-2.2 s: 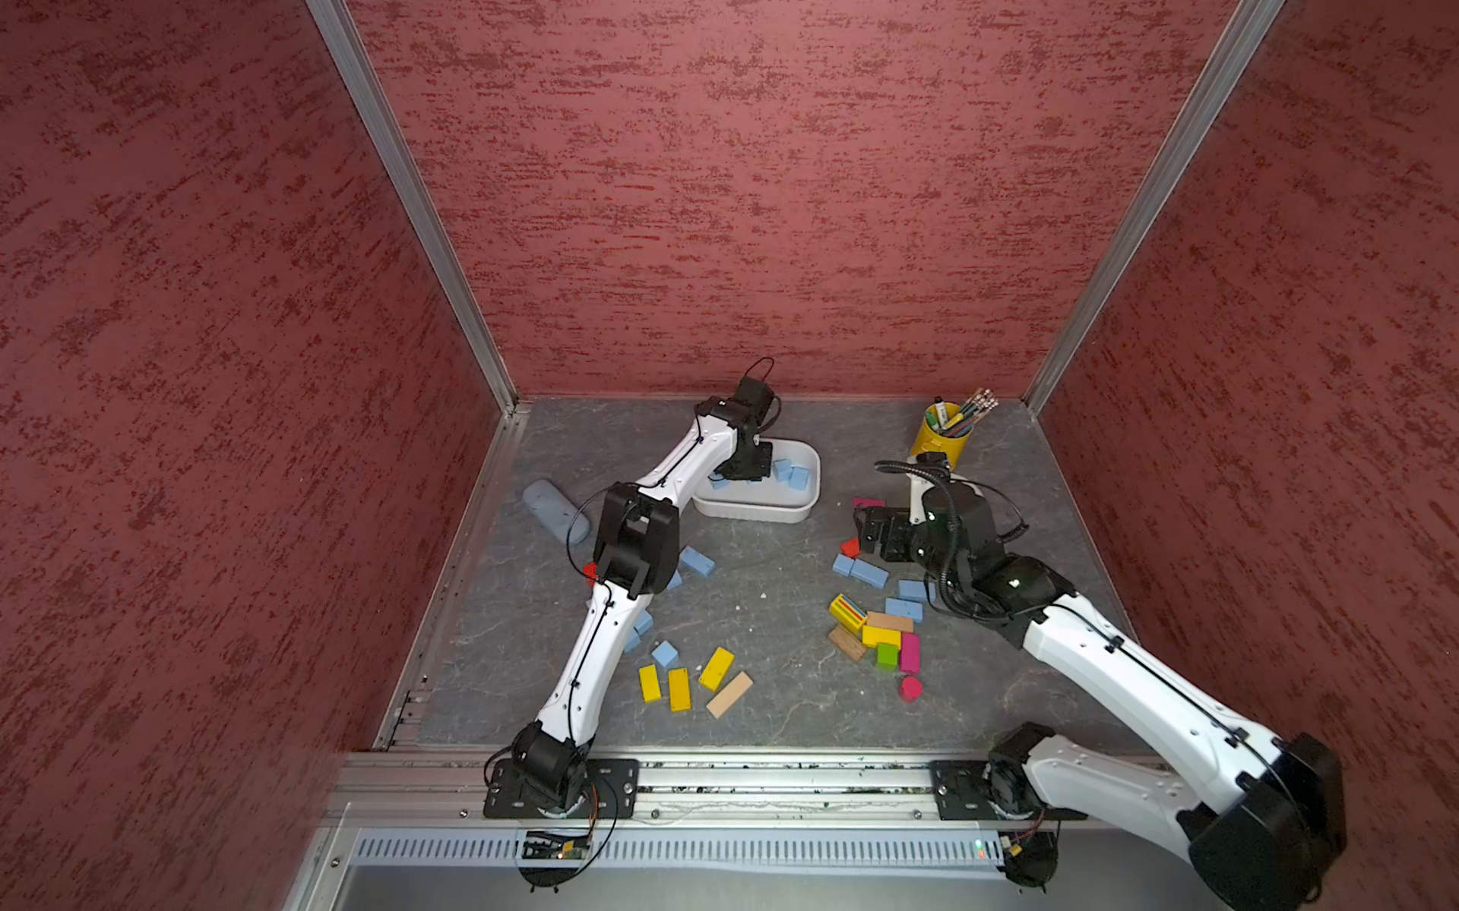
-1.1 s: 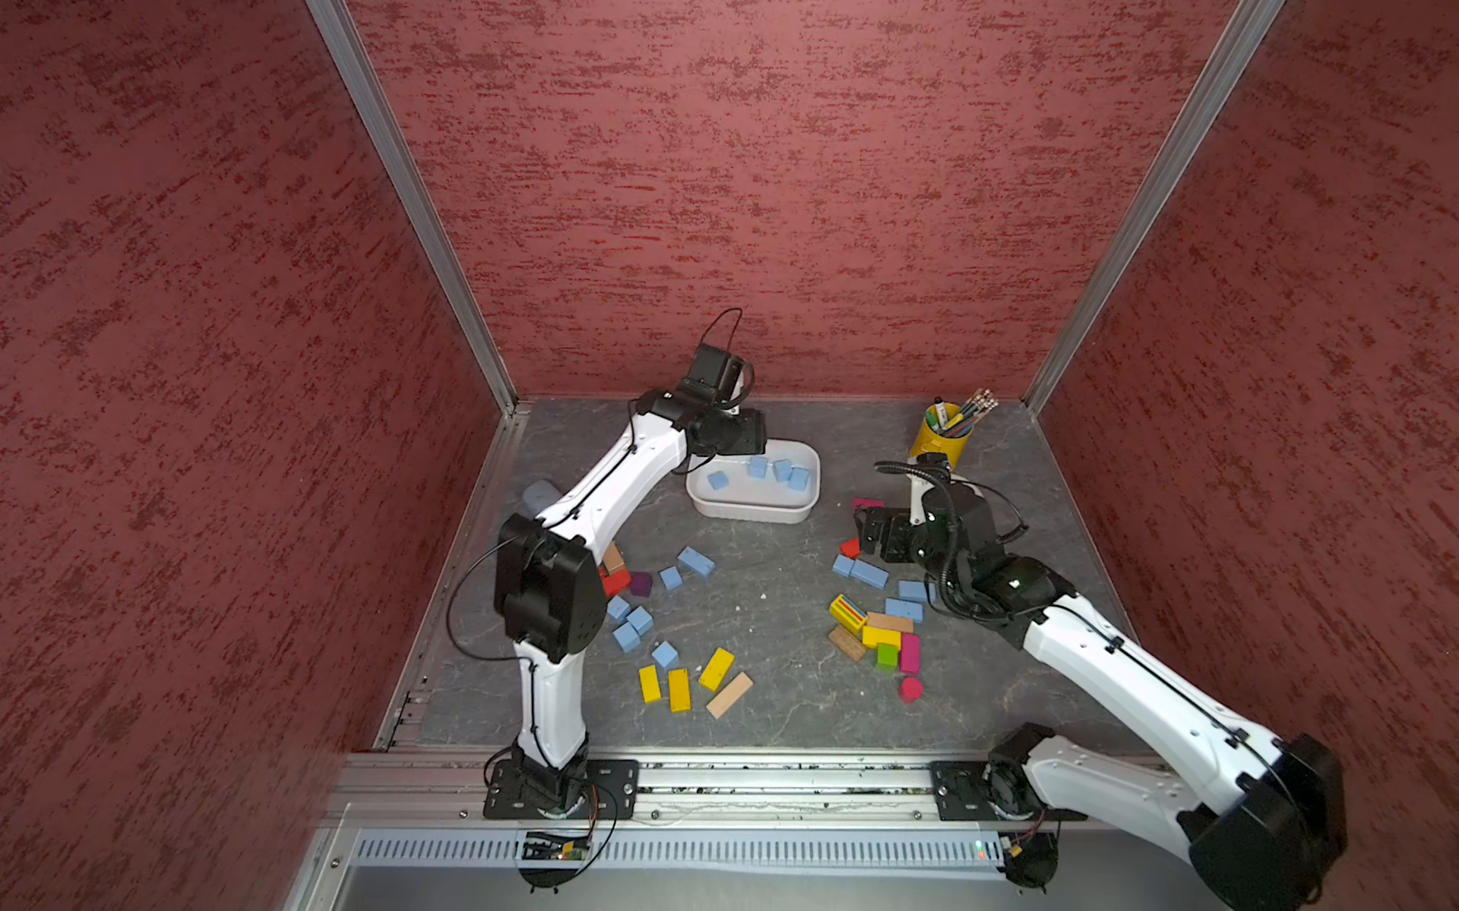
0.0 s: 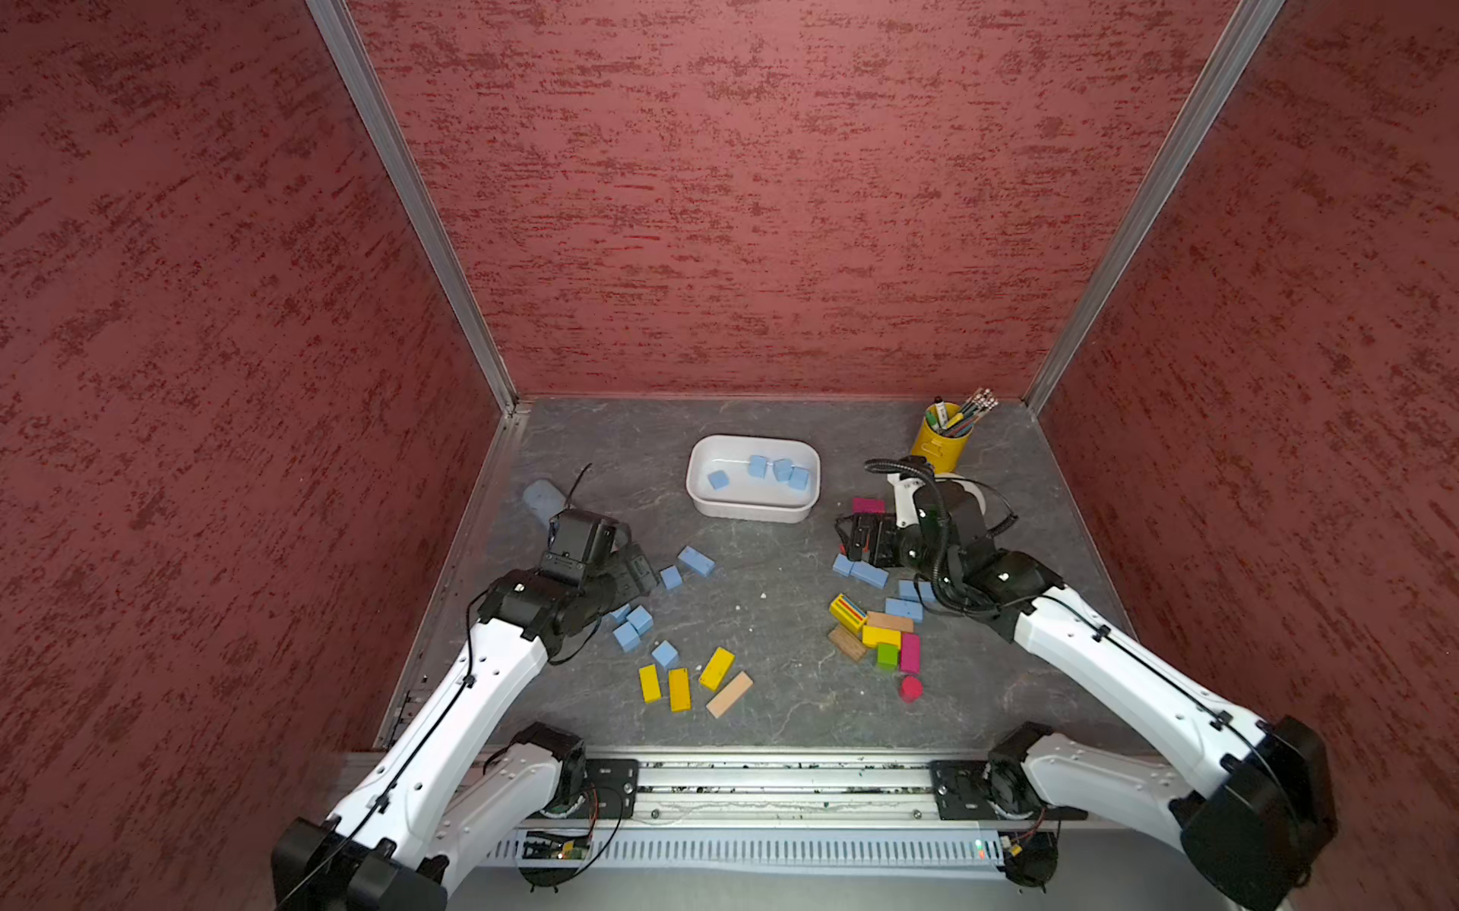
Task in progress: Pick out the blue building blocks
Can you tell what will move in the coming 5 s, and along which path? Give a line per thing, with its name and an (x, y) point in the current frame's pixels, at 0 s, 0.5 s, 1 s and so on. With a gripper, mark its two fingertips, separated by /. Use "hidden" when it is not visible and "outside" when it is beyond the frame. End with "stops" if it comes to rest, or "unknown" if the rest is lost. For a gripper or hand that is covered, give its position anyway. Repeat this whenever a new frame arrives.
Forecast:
robot's left gripper: (593, 600)/(647, 568) (595, 630)/(634, 594) (604, 625)/(632, 598) (607, 619)/(629, 597) (609, 621)/(628, 604) (612, 620)/(626, 607) (616, 587)/(630, 574) (679, 496)/(695, 489) (720, 463)/(736, 459) stops

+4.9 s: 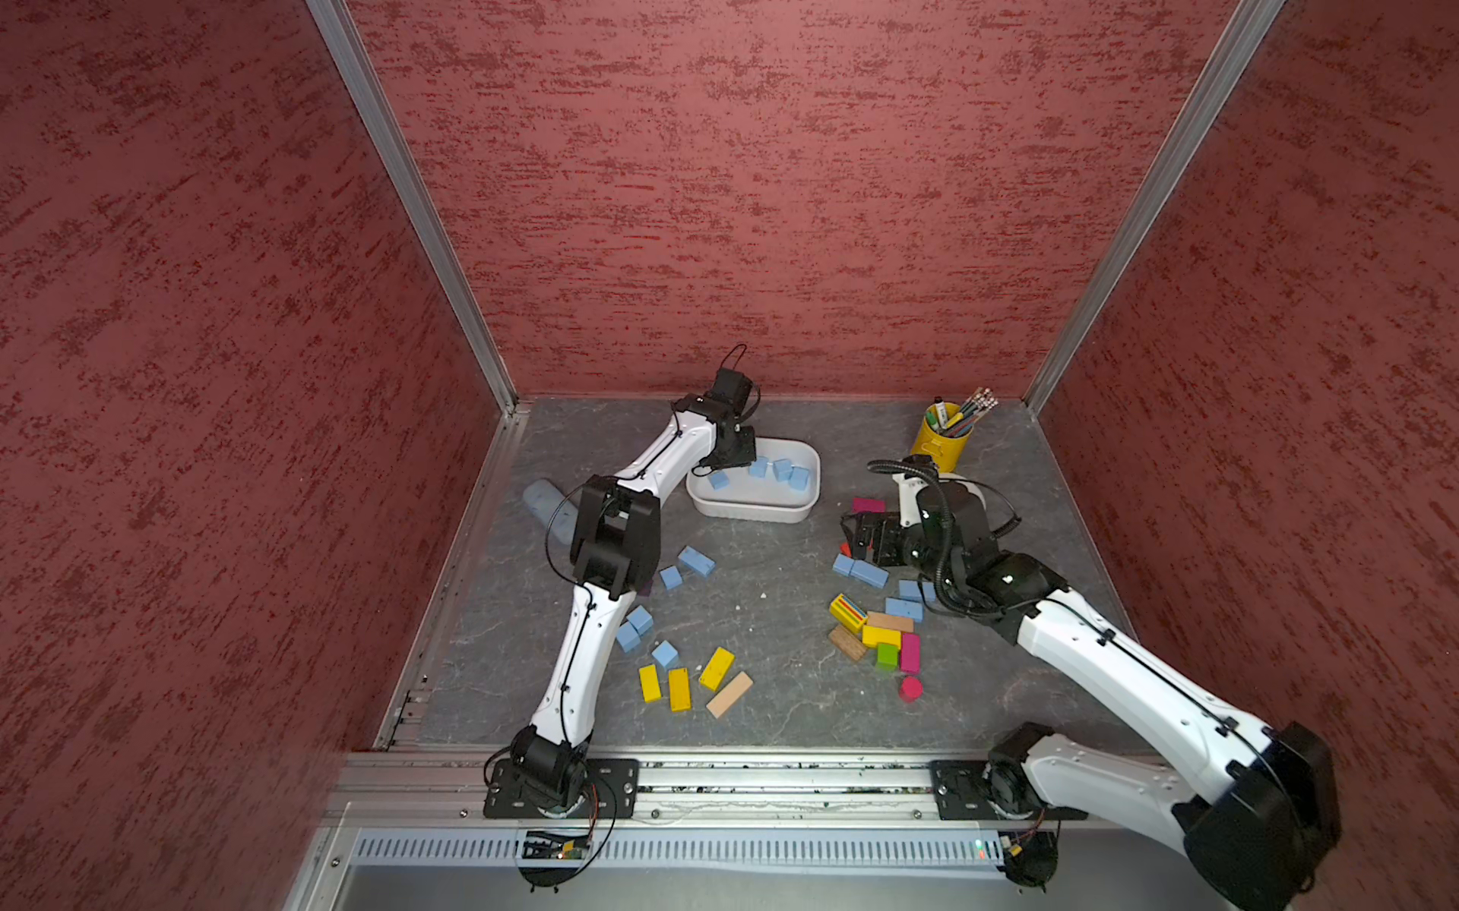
robot's left gripper: (729, 459)/(744, 458) (738, 460)/(752, 458) (736, 462)/(763, 458) (732, 420)/(779, 415) (694, 490)/(750, 486) (629, 526)/(687, 516) (618, 535)/(667, 523) (618, 534)/(667, 527) (599, 534)/(649, 522) stops
robot's right gripper: (843, 520)/(895, 519) (843, 521)/(895, 520) (843, 521)/(895, 520) (844, 521)/(896, 520) (843, 525)/(895, 525) (819, 538)/(866, 535) (748, 594)/(794, 574) (685, 641)/(726, 607) (651, 669)/(683, 636) (657, 671)/(678, 648) (659, 665)/(672, 652)

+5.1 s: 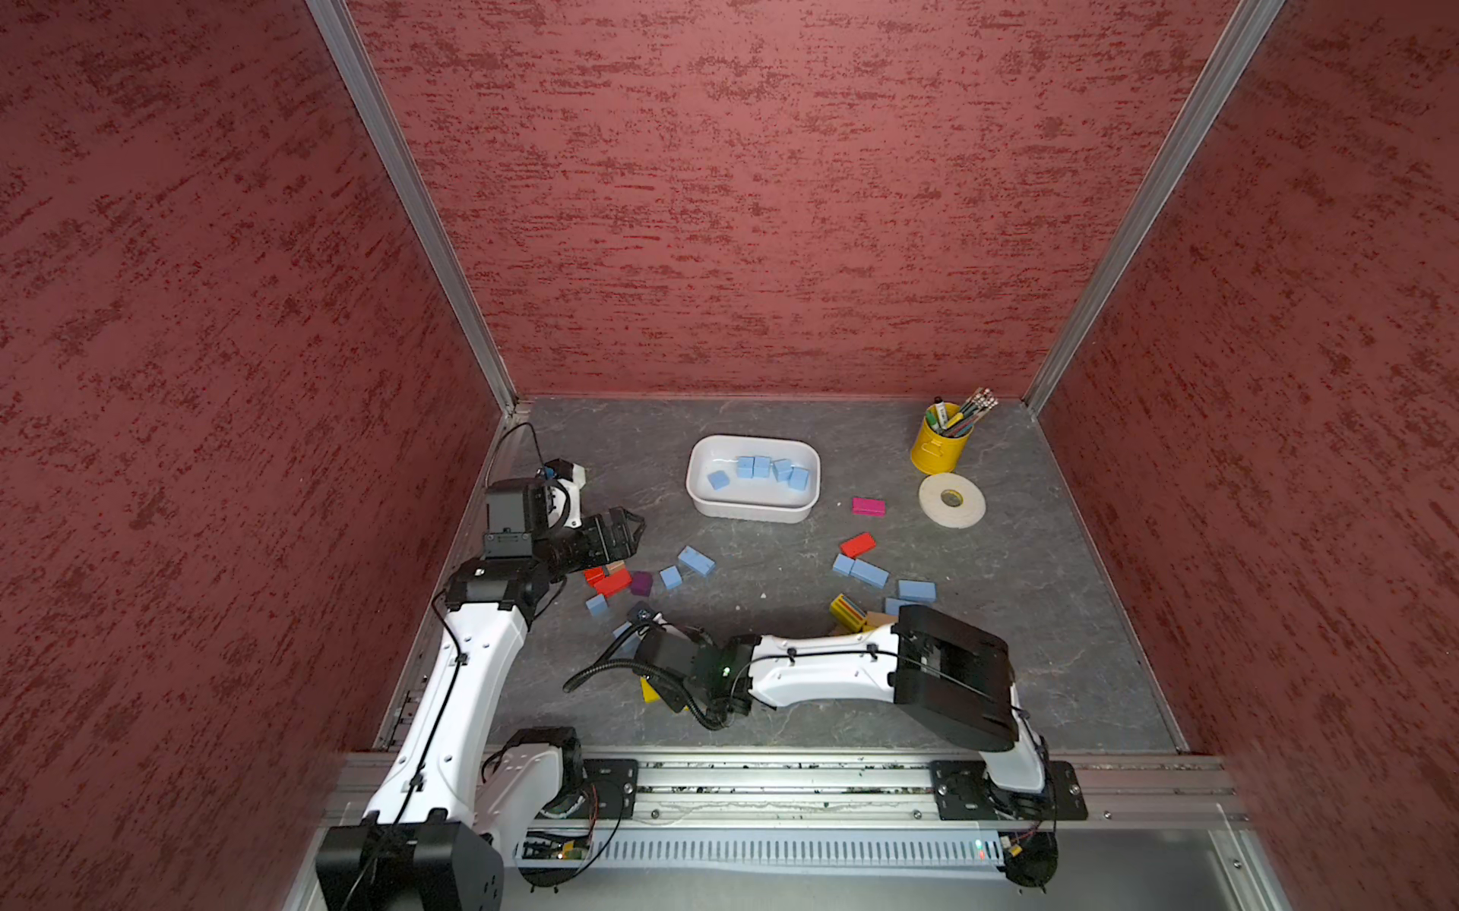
robot's left gripper: (593, 535)/(643, 522) (595, 535)/(644, 522) (597, 526)/(645, 515) (599, 526)/(647, 517) (605, 520)/(651, 515) (616, 515)/(659, 514) stops
robot's right gripper: (660, 665)/(672, 651) (656, 649)/(669, 636) (666, 600)/(681, 589) (701, 540)/(717, 533) (731, 485)/(747, 482) (766, 487)/(781, 485) (758, 473)/(772, 472) (757, 481)/(774, 479) (744, 474)/(775, 471) (735, 463)/(781, 459) (693, 552)/(736, 535)

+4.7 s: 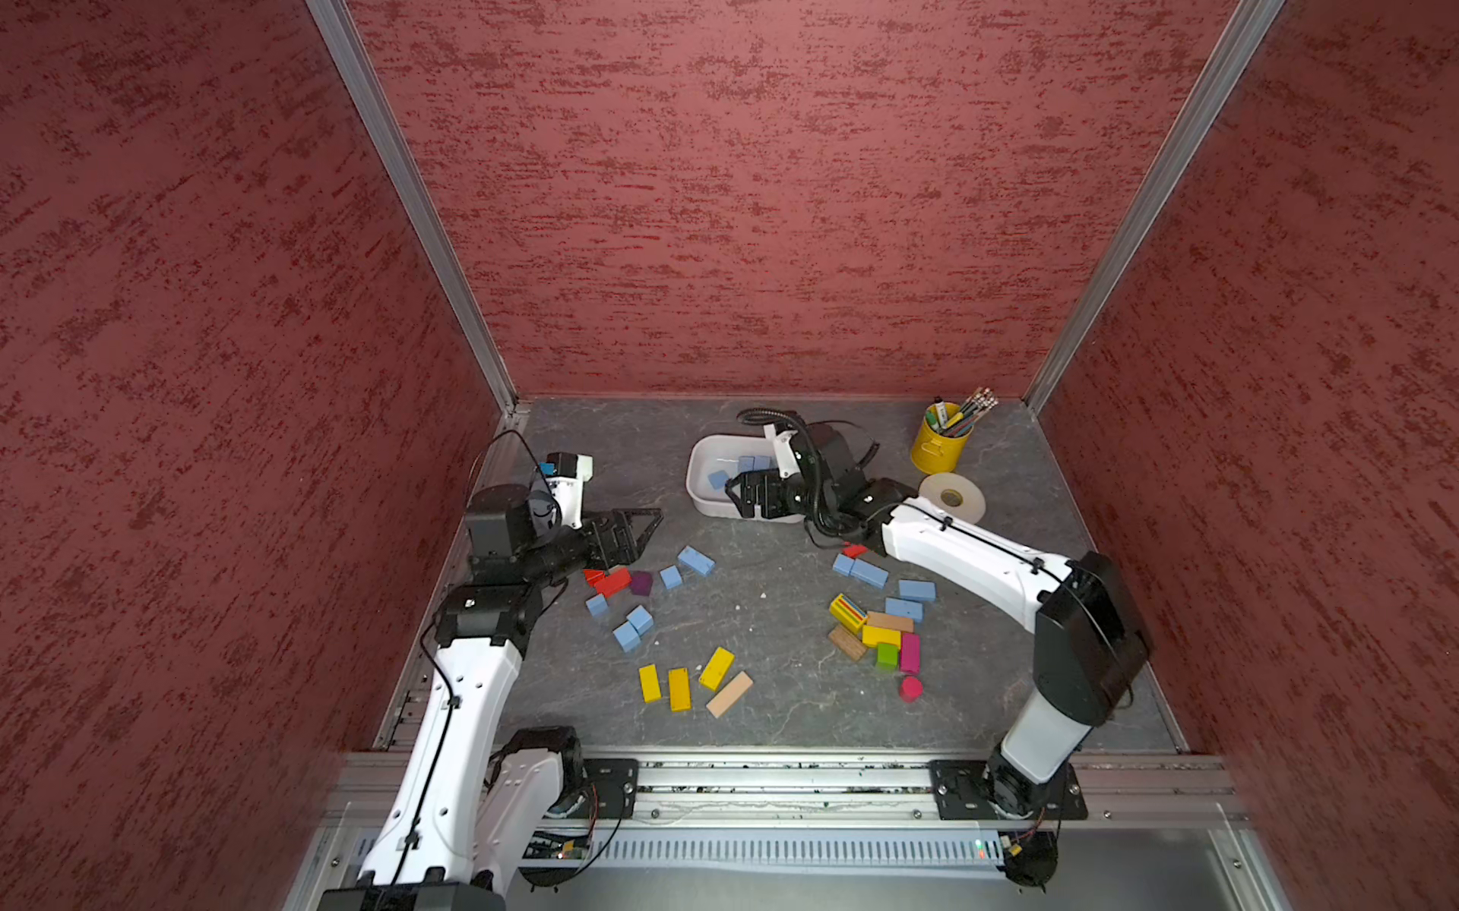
robot's right gripper: (726, 489)/(772, 481) (675, 574)/(718, 554) (650, 622)/(690, 601) (637, 626)/(671, 607) (634, 623)/(661, 607) (647, 618)/(668, 604) (643, 615)/(662, 600) (646, 611)/(659, 600) (649, 593)/(663, 583) (669, 578)/(684, 568) (703, 533)/(719, 526)

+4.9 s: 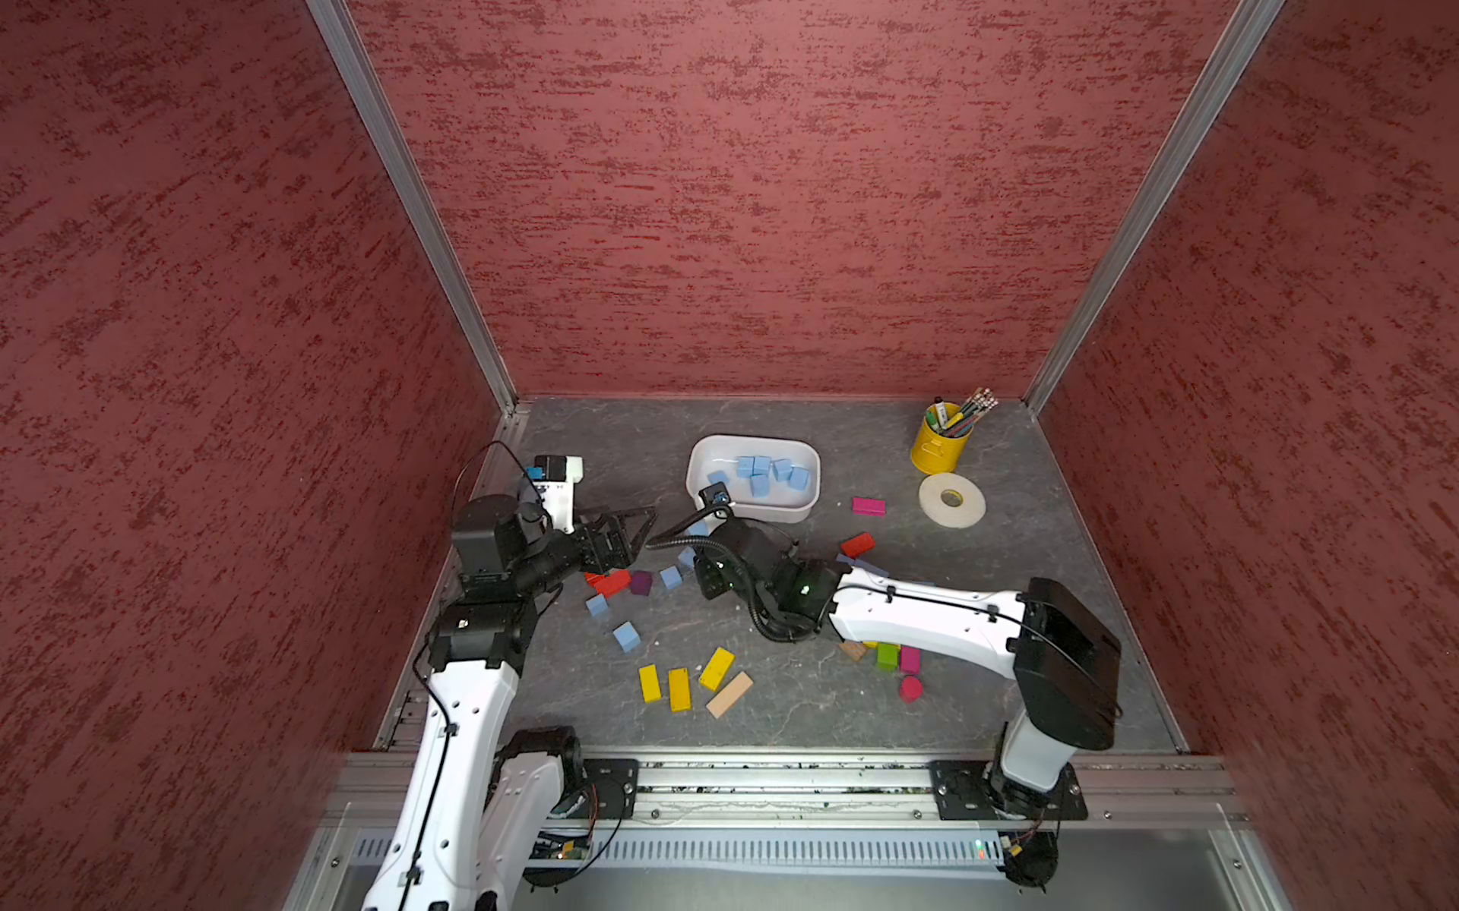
robot's right gripper: (697, 541)/(713, 534) (741, 473)/(757, 471) (771, 483)/(786, 482) (776, 481)/(790, 481) (774, 486)/(796, 486) (766, 474)/(801, 475) (758, 481)/(803, 479) (710, 553)/(753, 535) (657, 622)/(700, 588) (621, 646)/(664, 604) (618, 652)/(654, 617)

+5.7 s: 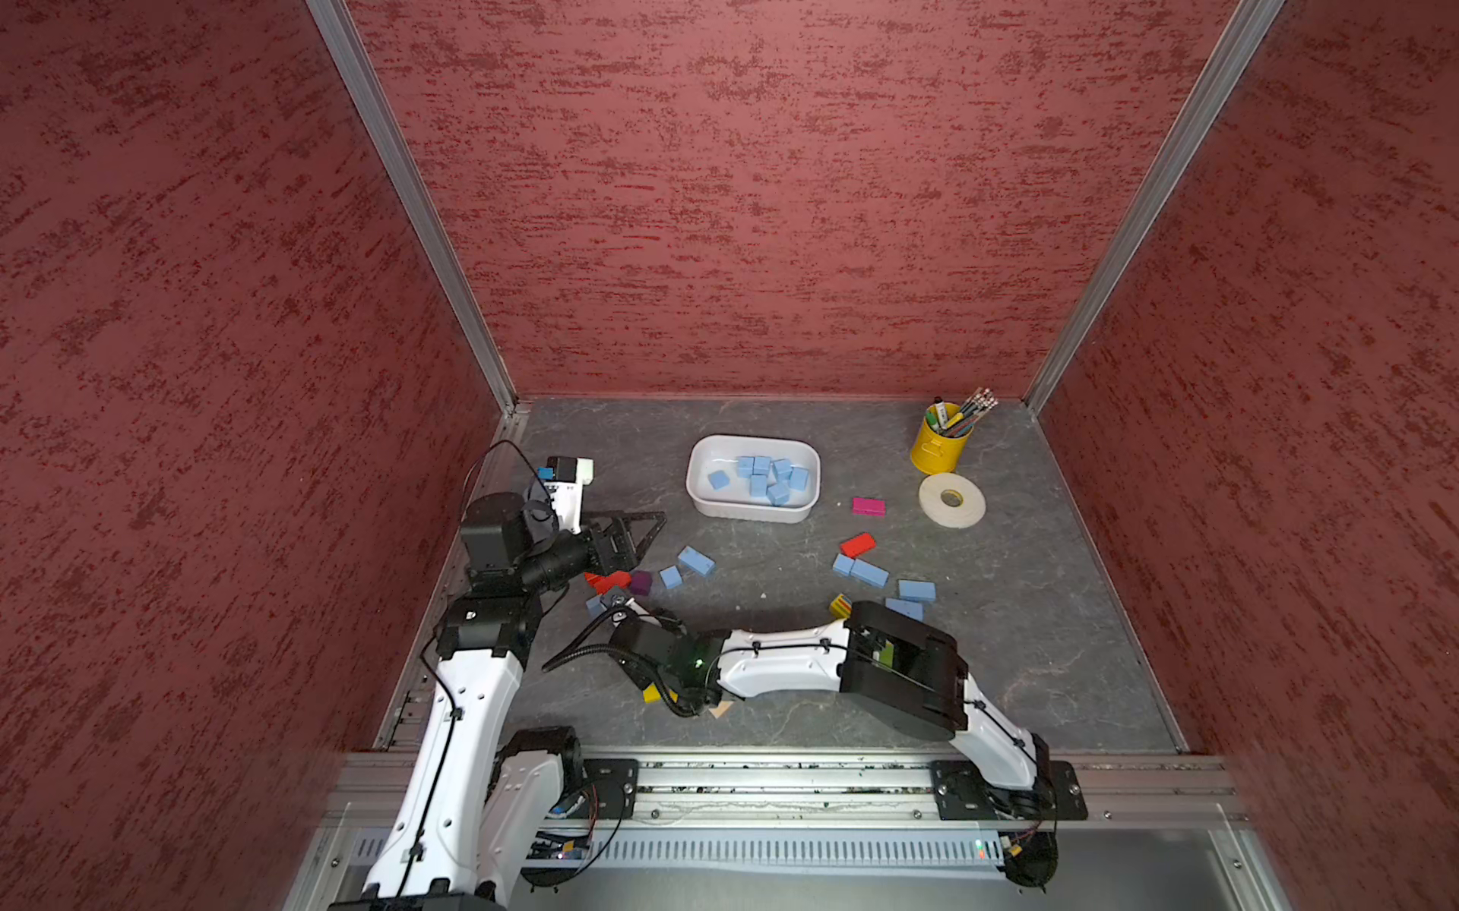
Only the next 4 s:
robot's right gripper: (621, 643)/(644, 621) (628, 636)/(641, 623) (632, 606)/(647, 593) (657, 585)/(674, 573) (695, 535)/(712, 526) (703, 477)/(720, 472) (717, 467)/(732, 465) (717, 450)/(732, 449) (712, 448)/(735, 444)

